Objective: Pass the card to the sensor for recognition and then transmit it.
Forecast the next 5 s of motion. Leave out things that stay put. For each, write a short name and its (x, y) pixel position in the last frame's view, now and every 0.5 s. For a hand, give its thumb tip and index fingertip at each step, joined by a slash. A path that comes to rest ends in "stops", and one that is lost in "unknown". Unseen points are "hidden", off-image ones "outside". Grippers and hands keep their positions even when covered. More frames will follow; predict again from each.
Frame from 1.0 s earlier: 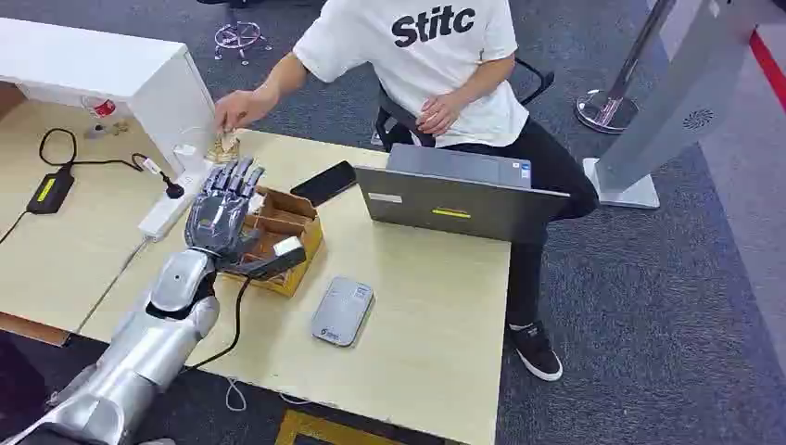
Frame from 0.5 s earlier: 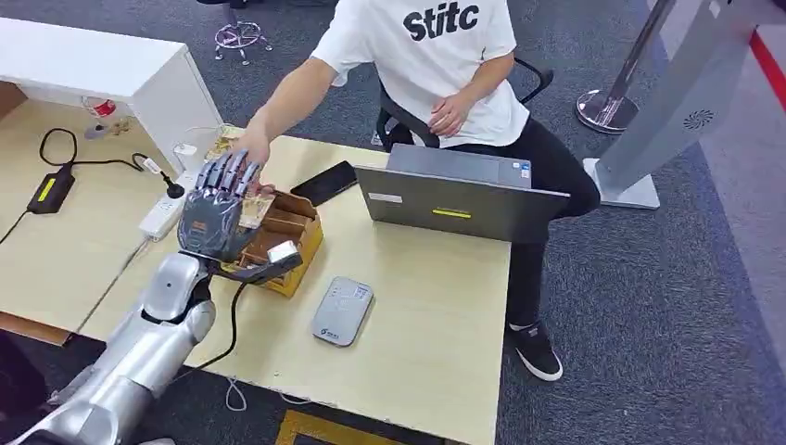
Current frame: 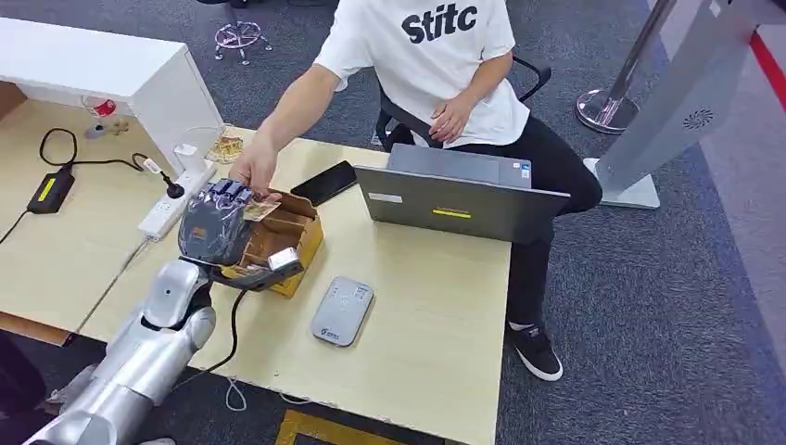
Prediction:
small pale printed card: (259, 209) (292, 227) (306, 246) (317, 264) (279, 224) (236, 182) (246, 168) (288, 166) (295, 169) stops
robot hand: (254, 222)/(250, 193) (289, 225)/(279, 211) (308, 244)/(298, 233) (323, 267)/(315, 254) (279, 220)/(268, 209) (228, 177)/(214, 166) (239, 195)/(225, 163) (284, 246)/(274, 180) (282, 290)/(291, 223) (260, 306)/(272, 241) (254, 305)/(263, 240)
human hand on the left: (260, 195)/(248, 193) (334, 140)/(326, 146) (358, 134)/(350, 141) (369, 139)/(361, 147) (350, 146)/(344, 152) (262, 158)/(263, 166) (250, 159)/(250, 167) (297, 151)/(289, 157) (428, 151)/(439, 159) (457, 150)/(473, 159) (452, 152)/(468, 160)
human hand on the right: (435, 113)/(430, 132) (423, 115)/(421, 135) (420, 118)/(415, 133) (418, 121)/(411, 130) (420, 117)/(412, 126) (440, 111)/(432, 123) outside outside outside outside outside

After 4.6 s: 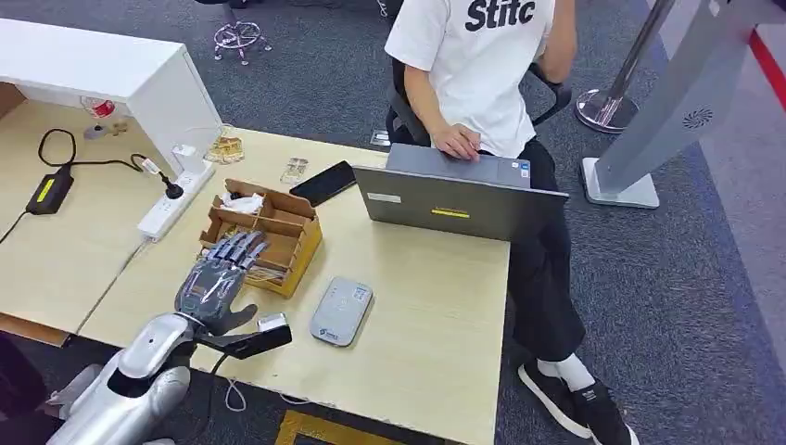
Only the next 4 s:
gold patterned card: (236, 238) (236, 238) (236, 238) (234, 233) (228, 219) (222, 205) (219, 197) hidden hidden
robot hand: (255, 307)/(267, 243) (254, 304)/(262, 240) (252, 301)/(257, 236) (245, 282)/(247, 224) (232, 241)/(229, 200) (219, 200)/(211, 176) (209, 172)/(198, 157) (204, 167)/(195, 151) (204, 176)/(205, 154)
human hand on the left: (457, 150)/(473, 159) (451, 153)/(466, 160) (446, 156)/(460, 162) (412, 157)/(422, 162) (337, 157)/(338, 159) (261, 157)/(253, 157) (211, 173)/(198, 170) (201, 208)/(186, 211) (200, 221)/(179, 247)
human hand on the right: outside outside outside (543, 125)/(551, 133) (542, 126)/(550, 134) (542, 127)/(549, 136) (547, 132)/(554, 140) (562, 145)/(569, 152) (582, 168)/(588, 173)

